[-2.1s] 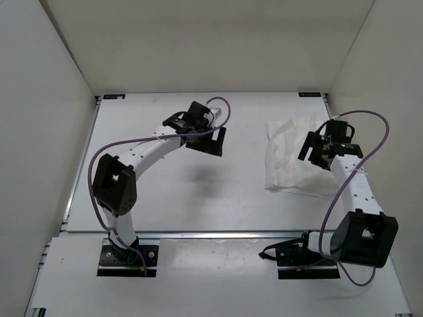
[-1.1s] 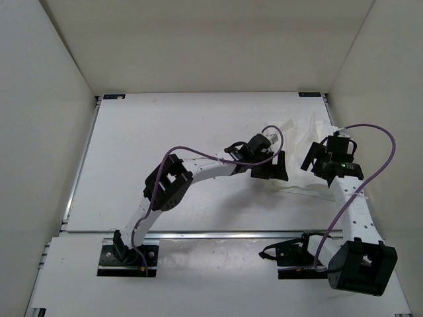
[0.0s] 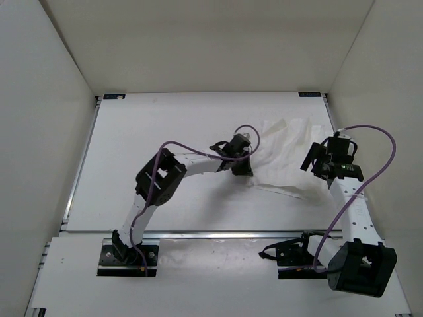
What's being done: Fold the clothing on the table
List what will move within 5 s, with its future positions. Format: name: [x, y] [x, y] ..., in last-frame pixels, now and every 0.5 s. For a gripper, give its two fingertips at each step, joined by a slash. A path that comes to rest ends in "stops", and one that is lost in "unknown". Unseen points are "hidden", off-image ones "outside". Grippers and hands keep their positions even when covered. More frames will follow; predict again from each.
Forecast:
white pleated skirt: [290, 157] [258, 155] [243, 155] [236, 134] [225, 98] [221, 115] [224, 144] [226, 137] [219, 168] [215, 182] [215, 175]
robot's left gripper: [249, 174]/[250, 174] [205, 170]/[206, 170] [204, 172]/[205, 172] [202, 174]/[203, 174] [200, 124]/[201, 124] [185, 82]/[185, 82] [174, 185]/[175, 184] [190, 87]/[191, 87] [185, 157]/[186, 157] [173, 182]/[174, 182] [190, 141]/[190, 141]
robot's right gripper: [307, 167]/[327, 176] [274, 179]/[289, 185] [258, 194]/[268, 200] [273, 193]/[273, 193] [277, 130]/[277, 130] [280, 87]/[280, 87] [257, 179]/[257, 179] [272, 75]/[272, 75] [268, 161]/[268, 161] [256, 185]/[256, 185] [253, 165]/[253, 165]

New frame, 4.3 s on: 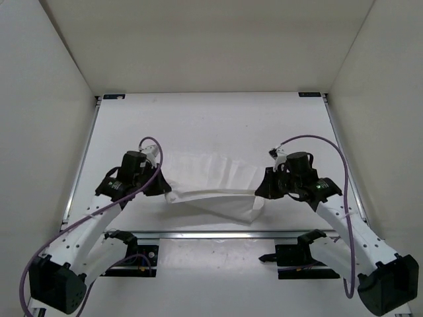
white pleated skirt: [215, 185] [215, 178] [215, 171] [214, 166] [214, 166] [214, 162] [211, 165] [205, 172] [199, 179] [208, 177] [220, 172]
robot's left gripper: [170, 187]/[171, 187] [184, 160]/[184, 160] [187, 140]/[201, 133] [183, 133]/[191, 130] [205, 134]/[205, 134] [213, 139]/[213, 139] [197, 138]/[197, 138] [193, 169]/[193, 169] [181, 138]/[181, 138] [167, 170]/[167, 170] [174, 169]/[174, 169]
robot's right gripper: [256, 193]/[256, 193] [255, 172]/[255, 172] [249, 167]/[249, 167] [244, 159]/[244, 159] [240, 162]/[240, 162] [248, 164]/[248, 164] [244, 167]/[244, 167] [237, 172]/[237, 172] [231, 186]/[231, 186] [233, 188]/[233, 188] [247, 156]/[247, 156]

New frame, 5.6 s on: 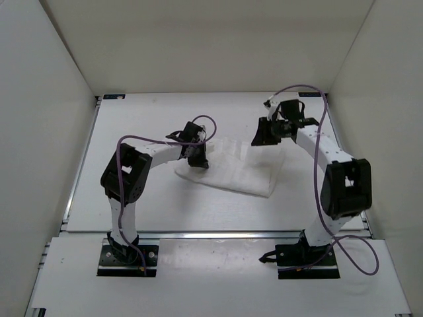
white pleated skirt: [235, 166] [235, 168] [235, 168] [235, 167] [239, 163] [232, 151] [228, 154] [225, 156] [222, 156] [220, 155] [220, 153]
robot's left gripper: [207, 167]/[207, 167] [196, 157]/[215, 154] [187, 166]/[201, 165] [187, 169]/[194, 169] [193, 173]/[194, 173] [210, 168]/[211, 168] [211, 170]/[212, 169] [209, 170]/[209, 170] [203, 169]/[205, 169] [185, 139]/[198, 136] [215, 160]/[215, 160]
robot's right gripper: [253, 145]/[256, 145] [264, 170]/[281, 171] [268, 184]/[286, 185] [271, 181]/[279, 181] [275, 172]/[275, 172] [239, 142]/[239, 142] [218, 153]/[218, 153] [209, 167]/[210, 166] [211, 146]/[214, 146] [236, 162]/[236, 162] [228, 166]/[228, 166]

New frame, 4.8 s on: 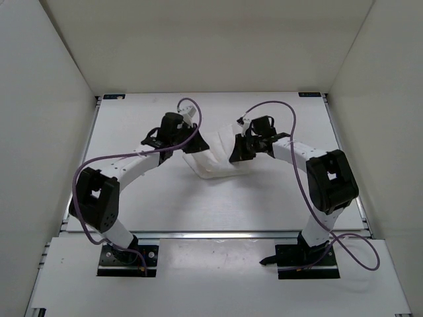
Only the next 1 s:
robot's left gripper: [208, 147]/[209, 146] [213, 171]/[213, 171] [197, 149]/[201, 149]
robot's right gripper: [229, 161]/[229, 161] [230, 167]/[230, 167] [245, 130]/[250, 131]

